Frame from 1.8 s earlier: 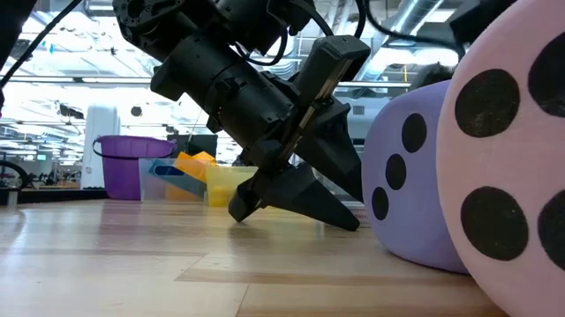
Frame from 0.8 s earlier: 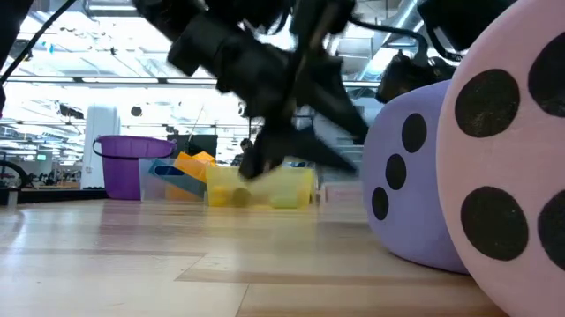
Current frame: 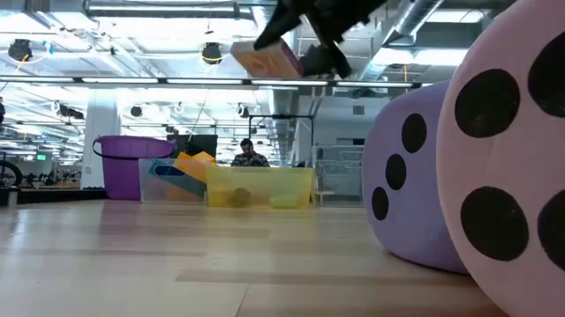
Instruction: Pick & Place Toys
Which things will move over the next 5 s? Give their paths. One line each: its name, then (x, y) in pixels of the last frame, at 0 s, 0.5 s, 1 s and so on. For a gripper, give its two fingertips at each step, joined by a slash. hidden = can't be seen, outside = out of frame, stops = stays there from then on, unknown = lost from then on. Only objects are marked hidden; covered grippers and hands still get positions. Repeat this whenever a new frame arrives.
small pink box: (267, 60) (284, 61) (366, 107) hidden hidden hidden hidden hidden hidden hidden hidden
pink foam die: (539, 163) (539, 163) (539, 163) (539, 163) (539, 163) (539, 163) (539, 163) (539, 163) (539, 163) (539, 163) (552, 162)
robot's left gripper: outside outside outside outside outside outside outside (289, 27)/(283, 6) outside outside outside
robot's right gripper: (258, 62)/(281, 89) (270, 58)/(292, 78) (349, 115)/(375, 115) (385, 120)/(412, 114) (414, 162)/(442, 154) (406, 162)/(438, 152) (346, 72)/(374, 89) outside/(423, 46) outside outside outside

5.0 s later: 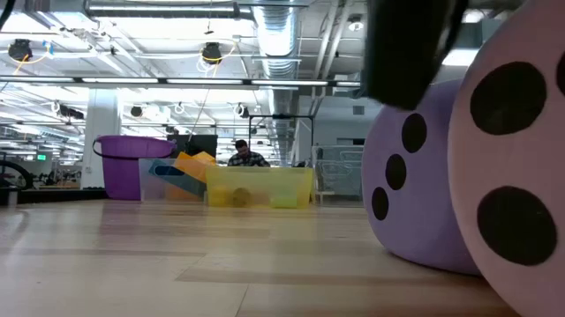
pink foam die: (552, 162) (528, 167) (426, 176) (342, 183) (332, 182) (332, 182) (332, 182) (332, 182) (332, 182) (332, 182) (327, 182)
purple foam die: (448, 176) (427, 177) (352, 181) (290, 184) (280, 183) stops
robot's left gripper: outside outside (544, 146)/(544, 146) (370, 151)/(370, 151) (362, 25)/(362, 25) outside (309, 14)/outside (272, 93)/(304, 47) (278, 92)/(311, 44) (280, 92)/(313, 49) (281, 92)/(314, 48)
robot's right gripper: outside outside outside outside (513, 37)/(510, 70) (458, 111)/(472, 154) (437, 103)/(421, 130) (420, 141)/(408, 156) (409, 189)/(408, 198) (402, 210)/(396, 219) (372, 202)/(358, 207)

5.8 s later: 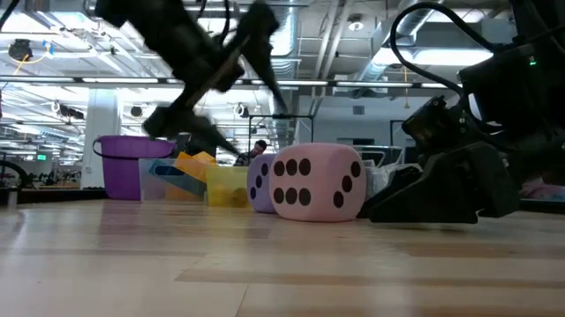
pink foam die: (318, 181) (320, 178) (321, 174) (323, 171) (298, 177) (298, 175) (298, 174) (298, 175) (297, 175) (298, 174) (309, 152)
robot's left gripper: (248, 150)/(292, 107) (270, 207)/(316, 160) (277, 199)/(324, 145) (285, 190)/(330, 134) (287, 185)/(334, 124) (290, 182)/(332, 126) (292, 180)/(331, 127) (292, 180)/(330, 127) (292, 180)/(331, 127) (302, 170)/(344, 107) (337, 97)/(368, 16)
robot's right gripper: (366, 231)/(355, 228) (365, 232)/(355, 228) (365, 231)/(355, 228) (342, 214)/(338, 216) (327, 216)/(324, 217) (325, 217)/(325, 217) (317, 212)/(324, 217) (314, 202)/(325, 220) (308, 198)/(320, 219) (311, 201)/(319, 220) (321, 202)/(324, 221)

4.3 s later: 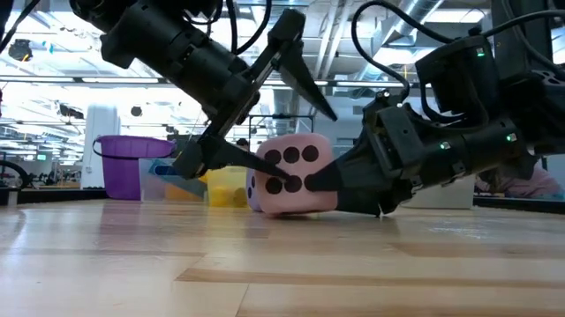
pink foam die: (296, 174) (301, 173) (321, 119) (342, 65) (346, 89) (350, 114) (350, 140) (350, 167) (350, 183) stops
robot's left gripper: (296, 176)/(335, 121) (317, 145)/(356, 73) outside outside outside outside outside outside (279, 75)/(302, 24) (255, 119)/(283, 87) (265, 136)/(295, 104)
robot's right gripper: (308, 200)/(319, 219) (317, 202)/(322, 221) (323, 152)/(325, 177) (341, 76)/(356, 101) (370, 116)/(396, 130) (345, 118)/(371, 128) (335, 139)/(362, 145) (331, 105)/(353, 123) (349, 57)/(362, 103) (348, 21)/(346, 69) (348, 46)/(346, 87)

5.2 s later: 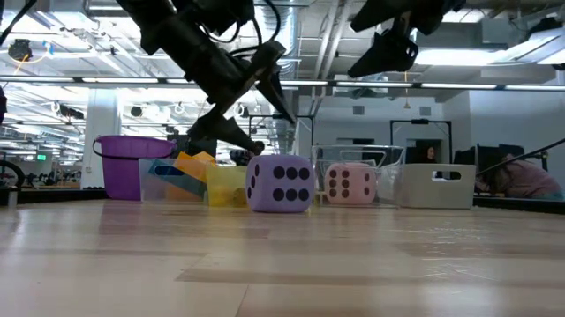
purple foam die: (280, 183) (279, 178) (238, 180) stops
robot's left gripper: (262, 151)/(294, 122) (262, 153)/(294, 118) (261, 130)/(293, 68) (312, 80)/(332, 13) (307, 90)/(329, 26) stops
robot's right gripper: (350, 45)/(349, 87) (351, 44)/(349, 87) (351, 43)/(350, 88) (348, 41)/(353, 91) (387, 89)/(385, 120) (400, 69)/(383, 100) (401, 9)/(390, 58) (409, 38)/(399, 94) (409, 43)/(400, 97) (408, 43)/(400, 98) (410, 48)/(400, 100)

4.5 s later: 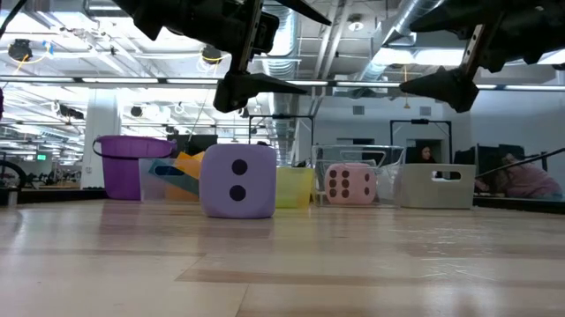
robot's left gripper: (308, 89)/(330, 25) (308, 89)/(330, 25) (308, 89)/(330, 25) (307, 94)/(331, 34) (295, 110)/(320, 55) (289, 119)/(314, 67) (287, 121)/(314, 68) (287, 121)/(314, 69) (291, 118)/(318, 67) (292, 118)/(314, 73) (254, 104)/(269, 73)
robot's right gripper: (408, 43)/(400, 98) (410, 48)/(400, 100) (395, 42)/(393, 91) (370, 67)/(367, 109) (330, 110)/(332, 138) (287, 140)/(298, 152) (319, 194)/(319, 198) (323, 186)/(320, 204) (318, 168)/(313, 196) (303, 152)/(301, 178) (298, 164)/(300, 179)

